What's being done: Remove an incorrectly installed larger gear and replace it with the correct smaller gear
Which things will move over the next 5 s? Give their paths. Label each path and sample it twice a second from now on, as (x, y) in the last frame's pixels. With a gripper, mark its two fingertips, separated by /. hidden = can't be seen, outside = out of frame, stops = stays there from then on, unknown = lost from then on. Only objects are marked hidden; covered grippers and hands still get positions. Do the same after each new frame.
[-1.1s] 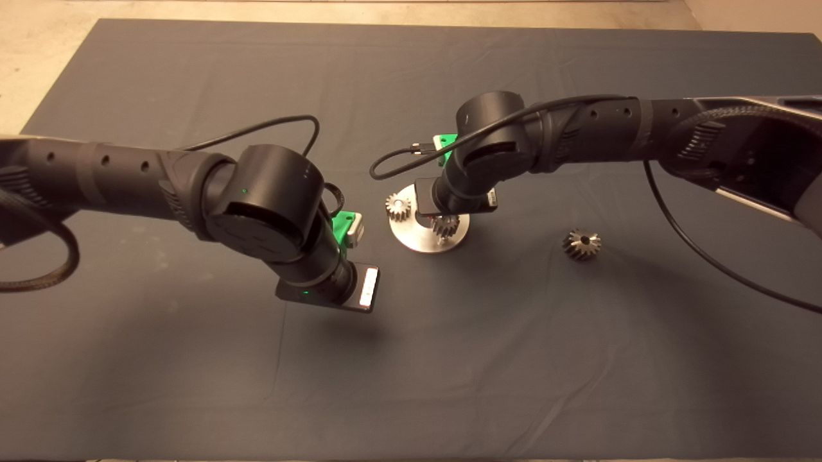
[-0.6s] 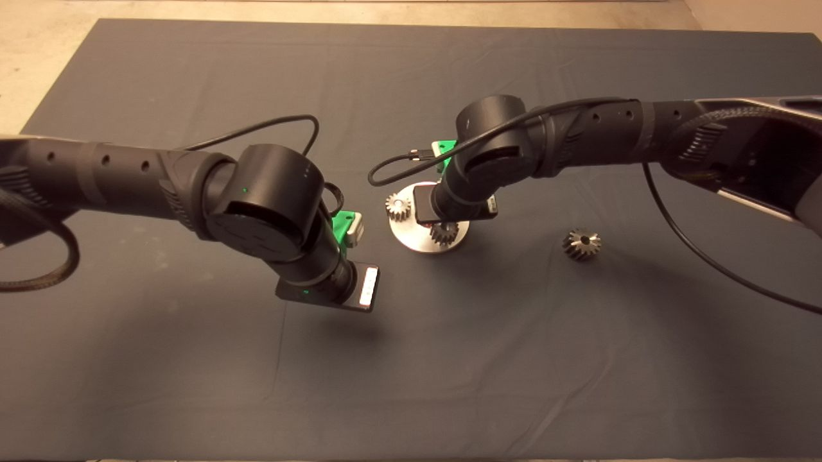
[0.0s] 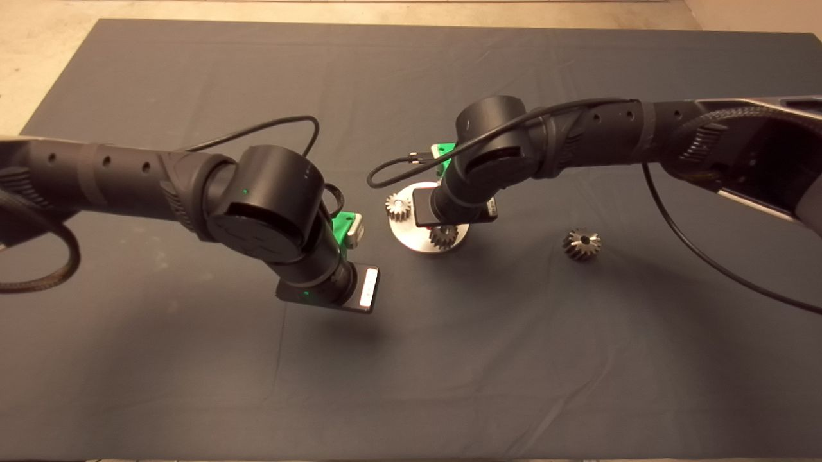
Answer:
robot's left gripper: (329, 305)/(367, 309) (330, 309)/(368, 313) (330, 309)/(368, 313) (330, 307)/(368, 311) (330, 306)/(368, 309) (330, 305)/(368, 309) (328, 305)/(365, 309) (302, 305)/(340, 308) (275, 355)/(318, 365) (255, 381)/(300, 391) (245, 401)/(293, 405)
robot's right gripper: (434, 227)/(451, 226) (438, 221)/(454, 221) (438, 222)/(454, 221) (437, 223)/(453, 222) (435, 226)/(455, 225) (433, 227)/(454, 226) (442, 209)/(470, 208) (487, 196)/(528, 189) (574, 276)/(625, 257) (614, 318)/(672, 306) (613, 362)/(670, 350)

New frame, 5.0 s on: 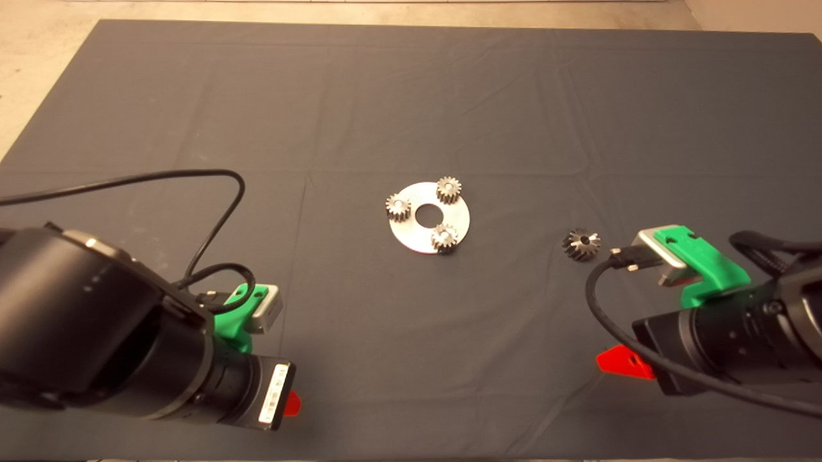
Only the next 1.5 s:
robot's left gripper: (245, 401)/(293, 405) (230, 427)/(281, 431) (232, 420)/(282, 421) (230, 421)/(281, 420)
robot's right gripper: (613, 362)/(670, 350) (609, 378)/(673, 364) (602, 383)/(671, 365) (598, 400)/(666, 381)

